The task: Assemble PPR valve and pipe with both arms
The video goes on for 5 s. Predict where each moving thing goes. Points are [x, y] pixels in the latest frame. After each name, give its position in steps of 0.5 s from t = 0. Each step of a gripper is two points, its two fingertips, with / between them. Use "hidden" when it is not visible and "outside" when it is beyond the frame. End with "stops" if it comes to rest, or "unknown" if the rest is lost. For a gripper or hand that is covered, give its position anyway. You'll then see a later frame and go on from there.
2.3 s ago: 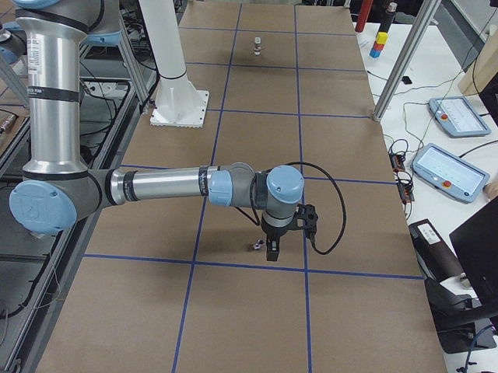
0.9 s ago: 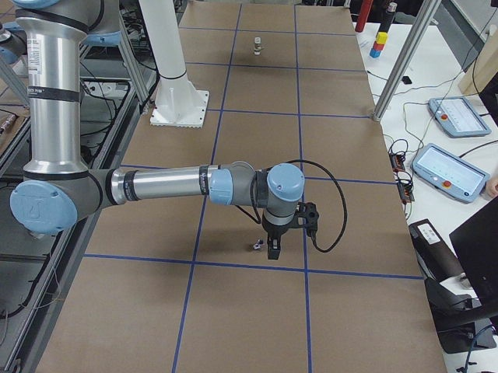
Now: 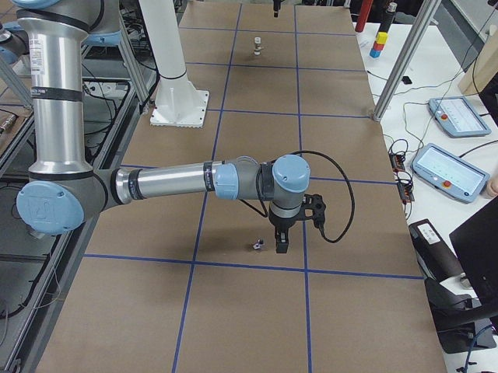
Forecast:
white PPR valve: [258, 46] [258, 46] [258, 46] [258, 46] [258, 46] [257, 45] [255, 44] [263, 57] [270, 71] [276, 88] [280, 101]
robot's left gripper: [279, 12]/[276, 19] [265, 29]/[263, 35] [262, 37]/[259, 44] [262, 41]/[259, 49] [261, 43]/[259, 50] [260, 45]/[258, 49] [257, 42]/[256, 46] [266, 52]/[266, 57] [279, 80]/[281, 85] [283, 94]/[284, 100] [283, 99]/[284, 104]

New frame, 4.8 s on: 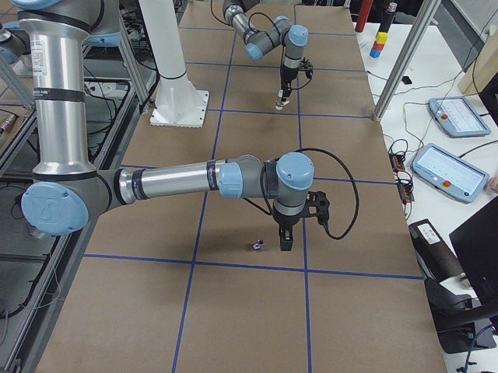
robot's left gripper: [283, 98]/[284, 103] [282, 101]/[283, 106] [282, 98]/[284, 108] [286, 90]/[288, 100] [286, 53]/[284, 63] [287, 35]/[284, 44] stops
robot's right gripper: [282, 219]/[284, 246] [282, 219]/[284, 246] [282, 220]/[284, 246] [283, 218]/[285, 245] [279, 218]/[282, 244] [269, 216]/[274, 240] [264, 232]/[272, 254] [262, 229]/[270, 252] [261, 233]/[268, 251] [260, 236]/[265, 249] [260, 240]/[264, 248]

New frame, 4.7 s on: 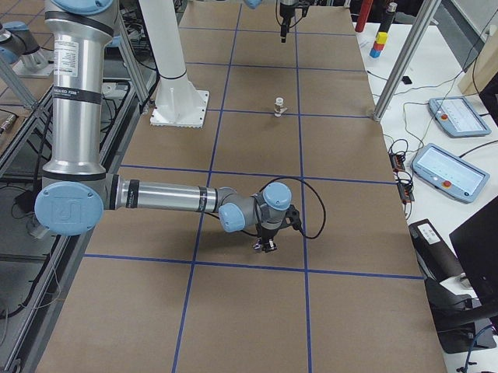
small metal pipe fitting: [258, 245] [264, 237] [270, 223] [275, 165] [281, 106] [283, 88] [282, 91] [281, 93] [280, 94] stops
robot's left gripper: [287, 35]/[283, 44] [287, 35]/[283, 44] [287, 35]/[284, 44] [288, 28]/[284, 37] stops
robot's right gripper: [260, 237]/[264, 250] [262, 240]/[264, 246] [281, 210]/[283, 216] [300, 135]/[301, 140] [288, 89]/[287, 93] [286, 83]/[285, 86] [286, 86]/[285, 89] [285, 91]/[284, 94] [283, 92]/[282, 95] stops

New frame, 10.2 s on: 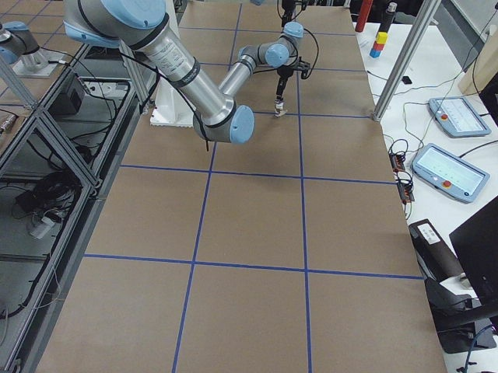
robot's left gripper: [289, 26]/[285, 35] [289, 26]/[285, 35] [289, 25]/[285, 35] [289, 25]/[285, 35] [289, 26]/[285, 35] [289, 26]/[285, 35] [289, 25]/[285, 34] [290, 23]/[286, 33] [293, 11]/[289, 20] outside/[287, 3] outside
robot's right gripper: [282, 90]/[278, 99] [281, 89]/[278, 98] [281, 87]/[278, 97] [281, 86]/[278, 96] [280, 85]/[278, 94] [278, 85]/[278, 89] [280, 77]/[279, 79] [296, 83]/[293, 96] [310, 134]/[312, 151] [298, 190]/[302, 212] [290, 233]/[293, 258]

